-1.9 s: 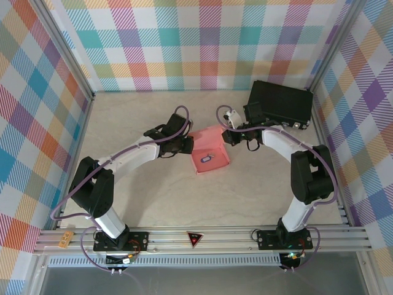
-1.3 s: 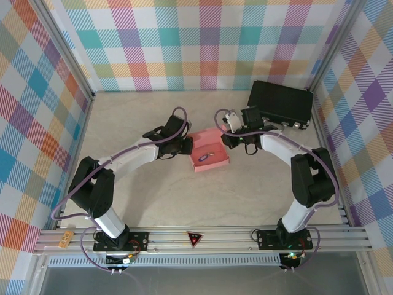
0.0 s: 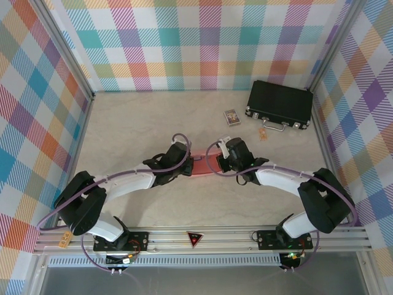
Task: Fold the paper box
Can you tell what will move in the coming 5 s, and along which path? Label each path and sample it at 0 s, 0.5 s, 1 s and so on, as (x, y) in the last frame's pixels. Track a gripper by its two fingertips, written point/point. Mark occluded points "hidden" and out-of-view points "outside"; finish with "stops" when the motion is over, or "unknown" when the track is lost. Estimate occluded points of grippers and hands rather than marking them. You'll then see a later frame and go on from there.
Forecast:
robot's left gripper: (187, 162)/(191, 162) (185, 170)/(189, 170) (178, 170)/(187, 171) (156, 163)/(170, 164) (169, 147)/(184, 148) (183, 160)/(193, 160) (185, 169)/(192, 168) (178, 169)/(194, 168) (179, 152)/(193, 153) (187, 160)/(195, 161) (188, 163)/(193, 162)
robot's right gripper: (218, 157)/(221, 156) (217, 166)/(221, 164) (218, 172)/(227, 167) (232, 167)/(243, 163) (220, 147)/(230, 144) (216, 161)/(223, 159) (212, 156)/(217, 154) (214, 144)/(224, 141) (222, 169)/(231, 172) (213, 165)/(220, 169) (209, 164)/(214, 168)

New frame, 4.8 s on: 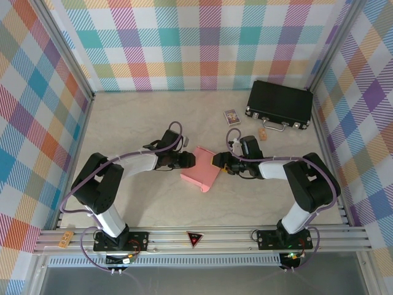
pink paper box: (202, 168) (201, 164) (200, 161) (204, 159) (205, 159) (204, 159) (203, 160) (203, 160) (204, 159) (204, 157) (206, 156)
robot's left gripper: (187, 163)/(194, 163) (188, 162)/(193, 161) (188, 160)/(196, 158) (192, 161)/(199, 158) (181, 156)/(191, 153) (177, 150)/(190, 147) (193, 143)/(215, 147) (198, 151)/(211, 156) (201, 152)/(209, 158) (205, 148)/(209, 156) (208, 148)/(210, 158)
robot's right gripper: (211, 163)/(217, 166) (206, 164)/(211, 167) (204, 157)/(209, 159) (200, 151)/(206, 153) (194, 140)/(201, 141) (215, 143)/(224, 144) (239, 150)/(249, 153) (241, 155)/(251, 158) (242, 155)/(252, 158) (242, 158)/(252, 161) (242, 159)/(252, 163)

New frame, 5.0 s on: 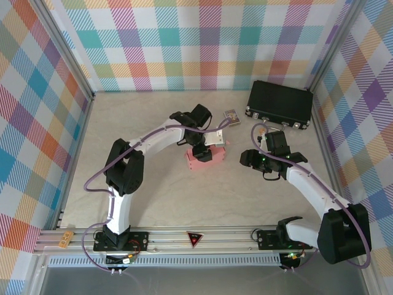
robot's left gripper: (208, 148)/(210, 158) (210, 138)/(211, 152) (185, 128)/(199, 140) (172, 148)/(187, 149) (180, 151)/(189, 151) (183, 152)/(189, 152) (186, 153)/(188, 153) stops
robot's right gripper: (242, 159)/(252, 163) (239, 157)/(250, 159) (233, 145)/(242, 142) (229, 141)/(235, 137) (227, 144)/(232, 141) (225, 143)/(228, 141) (225, 142)/(227, 141) (223, 142)/(225, 141) stops

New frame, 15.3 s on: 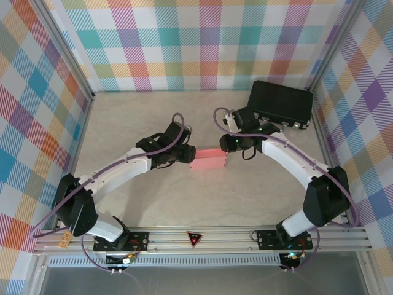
robot's right gripper: (222, 145)/(228, 144) (222, 146)/(227, 145) (222, 150)/(227, 149) (221, 149)/(227, 148) (220, 148)/(228, 147) (220, 147)/(228, 146) (220, 147)/(228, 145) (220, 148)/(229, 146) (222, 152)/(228, 150) (222, 158)/(228, 157) (222, 153)/(228, 152)

